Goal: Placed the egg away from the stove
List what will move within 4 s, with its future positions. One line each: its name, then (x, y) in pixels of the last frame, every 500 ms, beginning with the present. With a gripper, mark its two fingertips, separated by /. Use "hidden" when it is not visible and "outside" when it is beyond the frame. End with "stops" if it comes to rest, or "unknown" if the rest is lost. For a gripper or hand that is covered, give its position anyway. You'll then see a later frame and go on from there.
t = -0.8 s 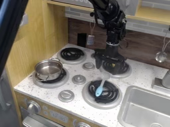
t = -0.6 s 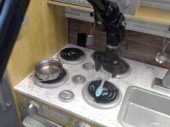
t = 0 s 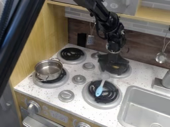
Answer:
yellow egg: (117, 64) (117, 64) (117, 64) (117, 64) (115, 64) (106, 62) (95, 59) (86, 59) (81, 59)
black robot gripper: (103, 71)/(119, 75) (108, 68)/(124, 69) (108, 63)/(122, 63) (108, 66)/(122, 65) (108, 66)/(120, 66) (100, 64)/(111, 64) (89, 62)/(100, 62) (81, 61)/(91, 62) (76, 61)/(86, 63)

